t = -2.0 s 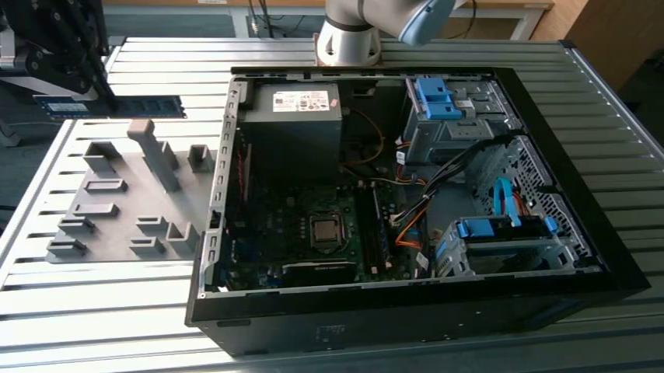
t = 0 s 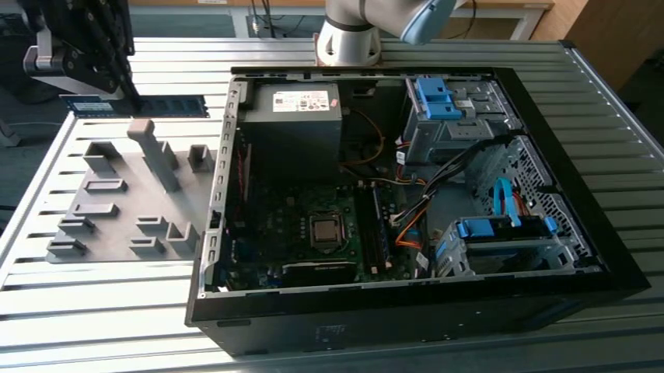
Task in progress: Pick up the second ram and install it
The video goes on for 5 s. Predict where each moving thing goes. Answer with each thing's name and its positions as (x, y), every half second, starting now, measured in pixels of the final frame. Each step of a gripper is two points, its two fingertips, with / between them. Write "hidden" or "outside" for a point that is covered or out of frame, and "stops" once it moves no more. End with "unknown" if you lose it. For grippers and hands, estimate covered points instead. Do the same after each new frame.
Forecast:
blue RAM stick: (135, 107) (139, 107) (144, 106) (148, 106) (154, 106) (159, 106) (163, 106) (168, 106) (173, 106) (179, 105) (185, 105)
gripper: (134, 119)/(133, 122) (139, 119)/(138, 122) (144, 119)/(143, 122) (148, 119)/(147, 122) (152, 119)/(151, 122) (157, 118)/(156, 121) (161, 118)/(160, 121) (166, 118)/(165, 121) (171, 118)/(170, 121) (177, 118)/(176, 121) (182, 118)/(181, 121)

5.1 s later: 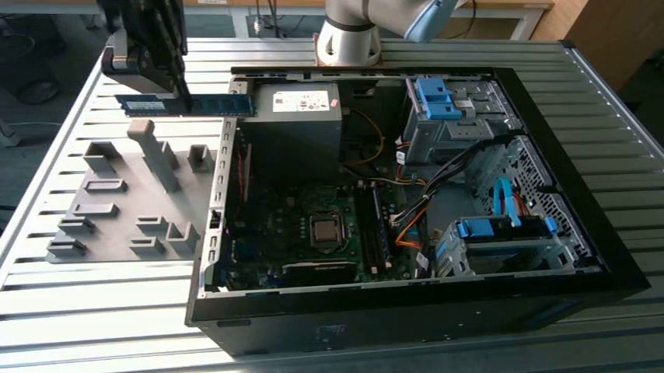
blue RAM stick: (186, 105) (191, 105) (196, 105) (201, 105) (206, 105) (210, 105) (215, 105) (219, 105) (225, 104) (231, 104) (237, 104)
gripper: (183, 118)/(182, 121) (188, 117)/(187, 120) (192, 117)/(192, 120) (197, 117)/(196, 120) (201, 117)/(201, 120) (206, 117)/(205, 120) (210, 117)/(209, 120) (214, 117)/(214, 119) (218, 117)/(218, 119) (224, 116)/(224, 119) (231, 116)/(230, 119)

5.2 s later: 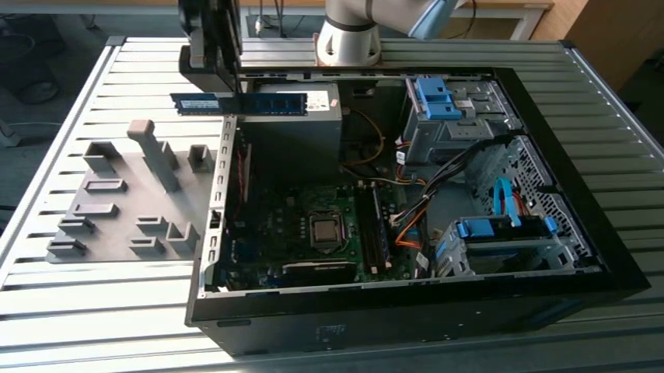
blue RAM stick: (240, 104) (245, 104) (251, 104) (257, 104) (262, 104) (268, 104) (273, 104) (279, 104) (285, 103) (290, 103) (296, 103)
gripper: (233, 116)/(233, 119) (239, 116)/(239, 119) (244, 116)/(244, 119) (250, 115)/(250, 118) (256, 115)/(255, 118) (261, 115)/(261, 118) (266, 115)/(266, 118) (272, 115)/(272, 118) (278, 115)/(278, 117) (283, 114)/(283, 117) (289, 114)/(288, 117)

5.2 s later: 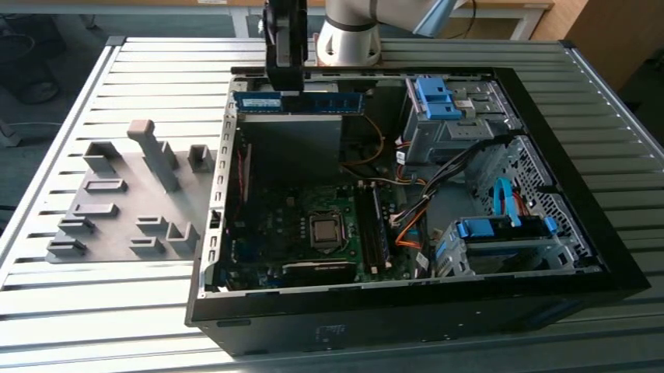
blue RAM stick: (299, 103) (305, 103) (311, 103) (316, 103) (325, 103) (332, 103) (339, 103) (346, 103) (354, 103) (360, 103) (361, 103)
gripper: (291, 114)/(291, 117) (296, 114)/(296, 117) (302, 114)/(302, 116) (308, 114)/(308, 116) (315, 113)/(315, 116) (322, 113)/(322, 116) (329, 113)/(330, 116) (337, 113)/(337, 115) (344, 112)/(345, 115) (350, 112)/(351, 115) (351, 112)/(351, 115)

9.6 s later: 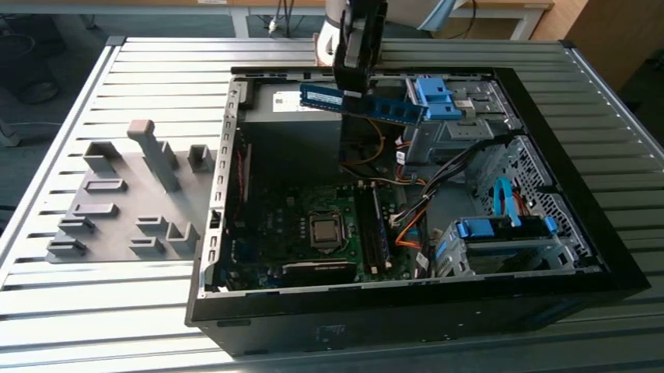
blue RAM stick: (362, 105) (361, 107) (360, 109) (360, 111) (360, 114) (359, 115) (359, 117) (358, 119) stops

